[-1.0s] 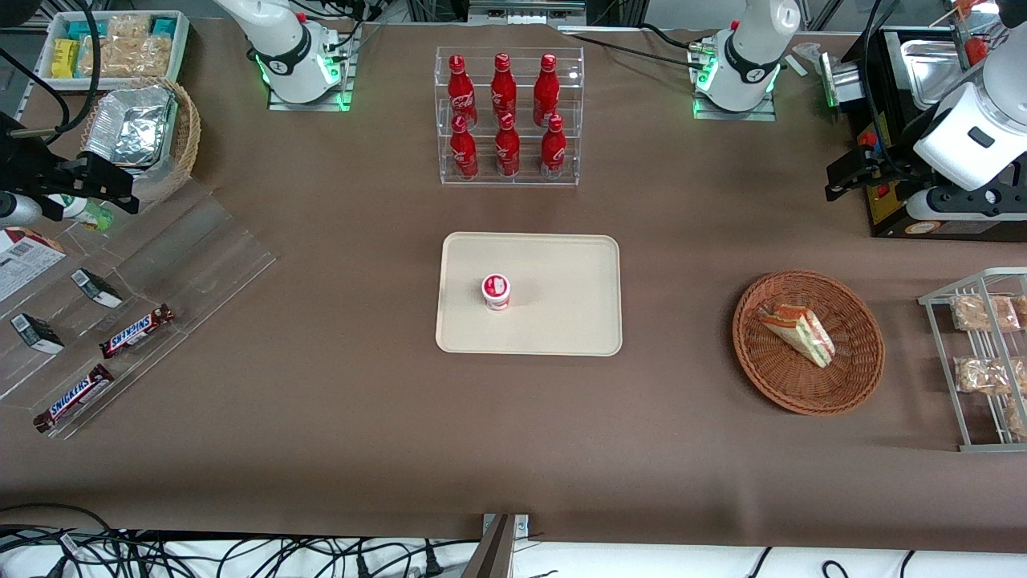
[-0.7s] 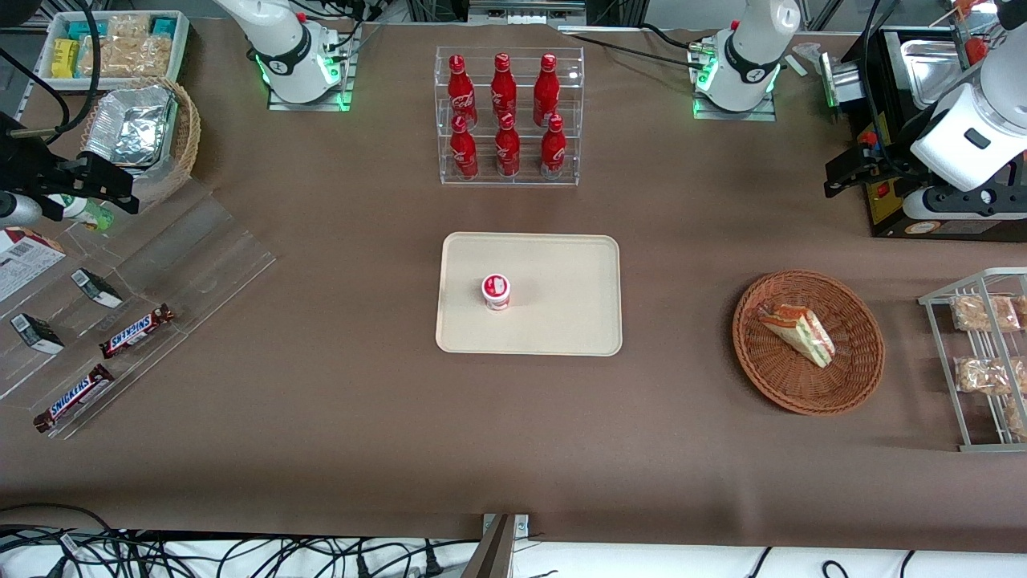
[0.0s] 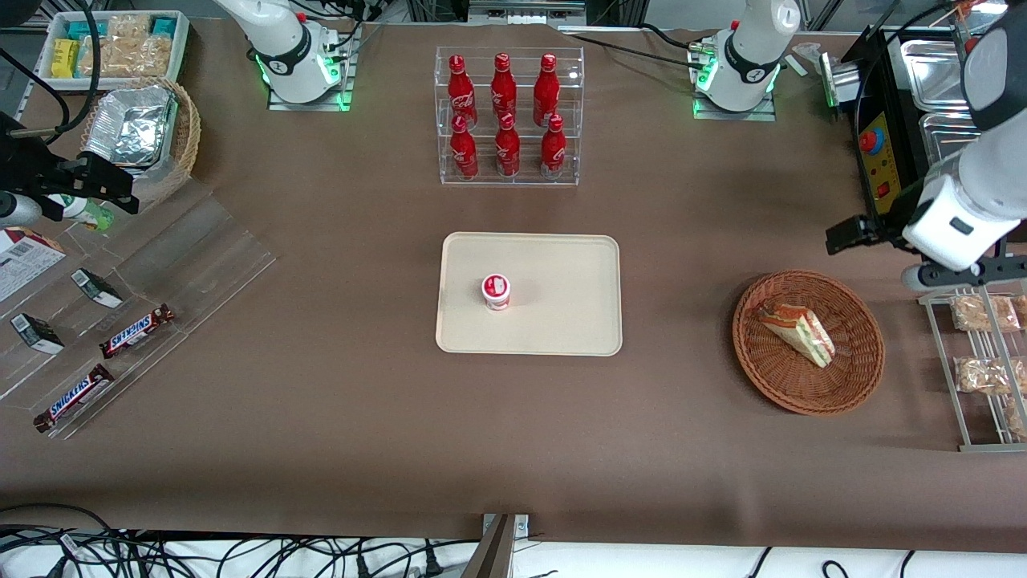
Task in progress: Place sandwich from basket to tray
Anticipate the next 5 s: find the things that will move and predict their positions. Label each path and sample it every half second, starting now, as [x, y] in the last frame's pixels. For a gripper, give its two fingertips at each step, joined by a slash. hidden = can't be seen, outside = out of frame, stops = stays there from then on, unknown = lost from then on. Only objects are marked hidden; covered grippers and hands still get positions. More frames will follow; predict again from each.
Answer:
wrapped triangular sandwich: [801, 334] [801, 334] [801, 334] [801, 334] [801, 334] [801, 334] [802, 335] [806, 334] [792, 324] [752, 308] [706, 293]
gripper: [831, 250]/[891, 243] [832, 294]/[883, 278] [818, 315]/[859, 292] [799, 327]/[831, 300] [797, 336]/[824, 307] [787, 340]/[812, 310] [790, 337]/[806, 317] [804, 335]/[813, 324] [789, 318]/[797, 312] [760, 302]/[771, 298] [696, 278]/[708, 277]

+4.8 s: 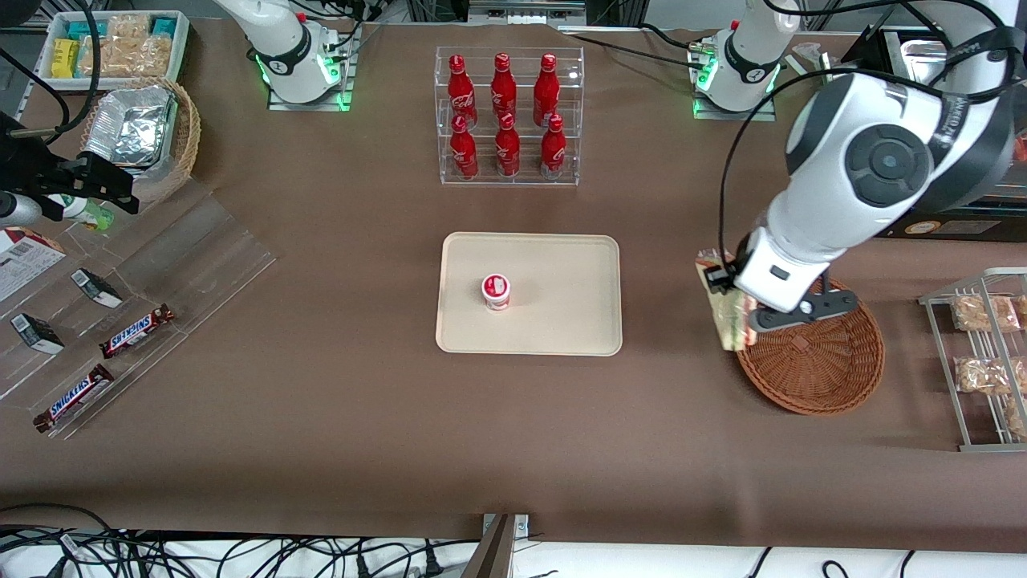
wrapped triangular sandwich: [727, 299] [672, 284] [624, 278] [600, 272] [584, 269] [576, 269] stops
gripper: [723, 289]/[734, 287] [666, 266]/[677, 267] [621, 265]/[631, 266] [592, 254]/[601, 254] [574, 255]/[583, 255] [571, 260]/[580, 259] [568, 261]/[577, 261] [552, 266]/[589, 263] [589, 305]/[637, 292] [680, 332]/[728, 308] [727, 323]/[779, 301]

